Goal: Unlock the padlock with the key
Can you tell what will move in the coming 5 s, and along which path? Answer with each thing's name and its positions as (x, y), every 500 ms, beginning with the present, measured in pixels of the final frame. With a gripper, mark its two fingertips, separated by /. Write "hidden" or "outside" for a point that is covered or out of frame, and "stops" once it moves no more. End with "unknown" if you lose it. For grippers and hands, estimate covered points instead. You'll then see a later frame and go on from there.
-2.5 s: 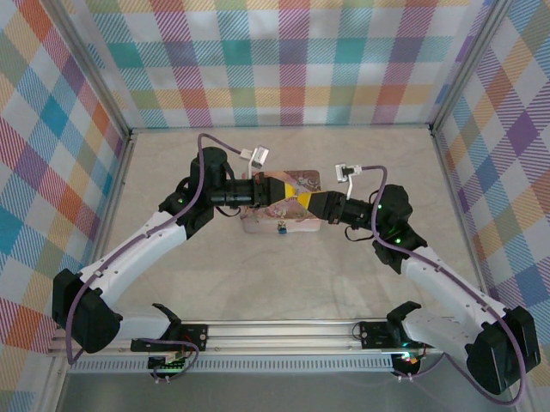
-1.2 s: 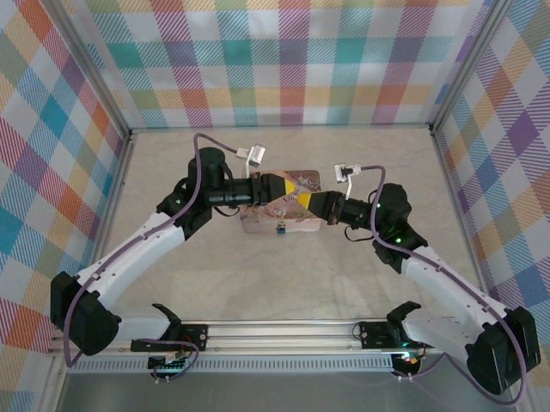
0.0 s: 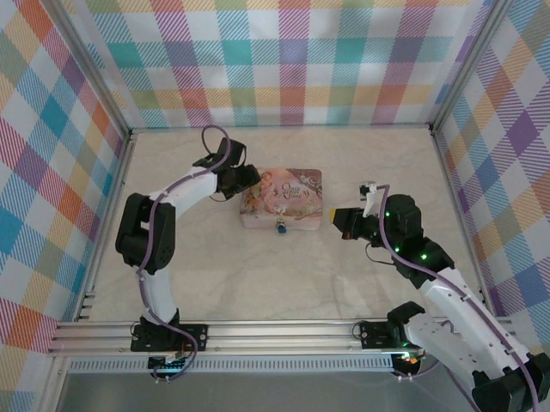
pink illustrated tin box: (281, 199) (292, 201) (300, 207) (301, 208) (302, 208) (302, 208) (302, 205) stops
small blue padlock: (281, 227) (287, 227) (294, 234) (295, 235) (295, 235) (295, 235) (296, 233) (299, 230) hidden hidden (296, 231)
robot's left gripper: (237, 189)/(254, 180) (258, 181)/(273, 173) (257, 190)/(278, 182) (259, 215)/(282, 215) (268, 237)/(292, 243) (282, 236)/(303, 245) (287, 234)/(309, 246) (292, 232)/(314, 244) (290, 230)/(315, 242) (299, 235)/(316, 246) (296, 230)/(309, 235)
robot's right gripper: (331, 212)/(332, 211) (331, 217)/(331, 217) (325, 187)/(326, 187) (326, 160)/(327, 160) (338, 162)/(338, 162) (347, 176)/(347, 176) (345, 177)/(345, 177) (341, 173)/(341, 173) stops

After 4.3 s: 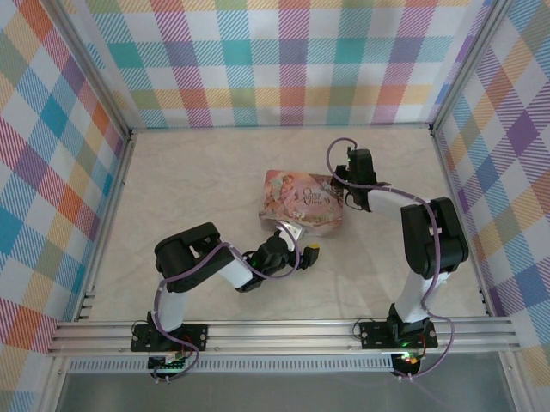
pink illustrated tin box: (302, 203) (300, 203) (300, 203) (301, 204) (312, 206) (313, 207) (314, 206) (308, 203) (304, 201) (301, 200) (299, 199)
robot's left gripper: (297, 233)/(317, 245) (297, 231)/(312, 238) (297, 231)/(308, 235) (298, 234)/(309, 237) (299, 230)/(309, 234) (300, 229)/(310, 233) (302, 232)/(311, 236) (302, 234)/(311, 237) (301, 231)/(311, 234) (293, 230)/(300, 231) (295, 228)/(304, 230)
robot's right gripper: (338, 173)/(338, 173) (337, 174)/(337, 174) (338, 175)/(338, 175) (338, 176)/(338, 176) (337, 181)/(338, 181) (371, 196)/(371, 197) (359, 218)/(360, 218) (352, 212)/(352, 212) (348, 209)/(349, 209) (346, 208)/(346, 208) (343, 207)/(343, 207)

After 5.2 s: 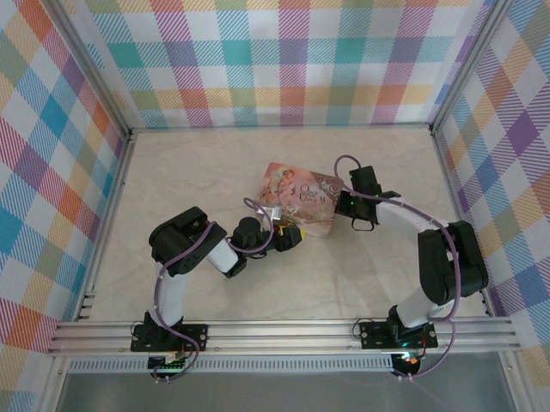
pink illustrated tin box: (298, 198) (296, 198) (295, 198) (292, 196) (287, 194) (284, 193) stops
small silver key: hidden hidden hidden hidden hidden hidden hidden (334, 200) (334, 196) (334, 226) (331, 223)
robot's left gripper: (296, 229)/(304, 231) (293, 230)/(301, 231) (291, 228)/(295, 229) (290, 229)/(292, 229) (288, 226)/(289, 226) (289, 224)/(291, 223) (289, 218)/(291, 217) stops
robot's right gripper: (342, 206)/(342, 206) (339, 205)/(339, 205) (338, 205)/(339, 205) (337, 203)/(338, 203) (326, 190)/(326, 190) (330, 192)/(330, 192) (343, 199)/(344, 199) (336, 197)/(336, 197) (339, 190)/(339, 190) (338, 225)/(338, 226) (336, 220)/(336, 220)

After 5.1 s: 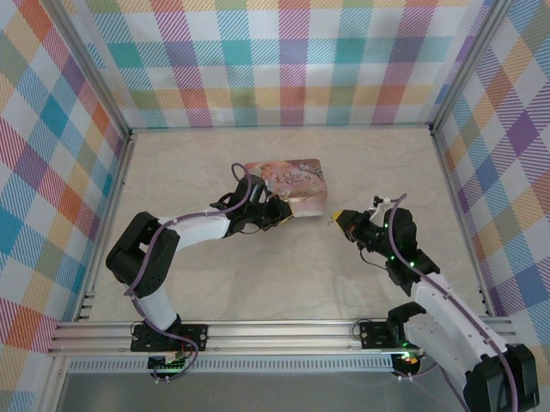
small silver key: (331, 221) (331, 227) (316, 231) (307, 224) (298, 217) (298, 217) stops
robot's right gripper: (335, 215)/(335, 215) (333, 221)/(333, 222) (320, 226)/(320, 227) (303, 223)/(303, 223) (302, 218)/(302, 219) (301, 218)/(301, 218) (300, 218)/(300, 219) (301, 218)/(301, 218) (301, 217)/(301, 217) stops

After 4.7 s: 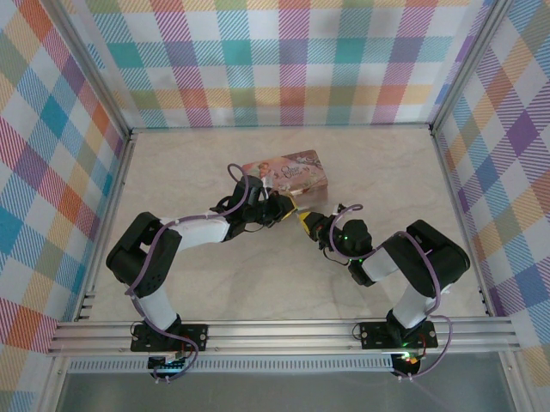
pink illustrated tin box: (284, 182) (284, 181) (283, 180) (281, 179) (280, 179) (279, 179) (277, 178) (275, 177) (277, 183) (279, 190) (280, 193)
small silver key: (298, 214) (297, 212) (297, 211) (295, 209) (294, 208) (293, 207) (292, 206) (290, 203) (294, 211) (293, 222) (291, 227)
robot's left gripper: (294, 208)/(295, 207) (294, 206)/(295, 205) (294, 206)/(295, 205) (293, 205)/(294, 204) (290, 202)/(291, 201) (291, 202)/(292, 201) (288, 201)/(290, 200) (288, 200)/(289, 198) (290, 208)/(291, 206) (290, 217)/(291, 216) (288, 223)/(289, 222)
robot's right gripper: (301, 215)/(301, 215) (301, 213)/(301, 213) (301, 212)/(301, 212) (299, 210)/(299, 211) (295, 207)/(295, 208) (295, 207)/(295, 208) (292, 204)/(291, 204) (291, 202)/(291, 203) (296, 207)/(295, 214) (312, 219)/(314, 224) (316, 229)/(324, 230)

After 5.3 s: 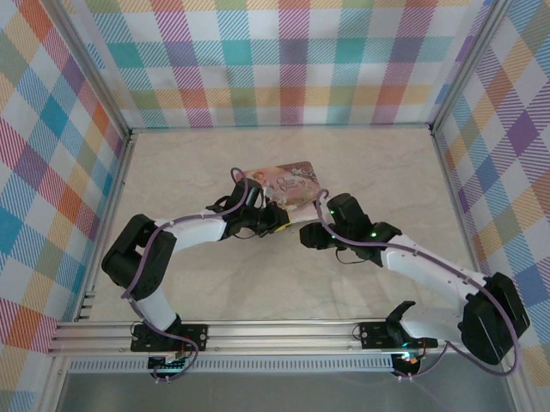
robot's left gripper: (289, 223)/(290, 222) (290, 223)/(291, 222) (290, 222)/(291, 221) (288, 222)/(290, 221) (281, 230)/(284, 228) (270, 231)/(280, 225) (248, 230)/(260, 223) (234, 228)/(247, 220) (233, 224)/(245, 217) (233, 217)/(245, 209) (233, 212)/(246, 205)
robot's right gripper: (301, 235)/(310, 233) (290, 235)/(300, 231) (285, 231)/(294, 227) (289, 229)/(289, 228) (283, 236)/(284, 236) (280, 240)/(280, 239) (281, 242)/(281, 242) (279, 244)/(280, 244) (281, 243)/(281, 243) stops

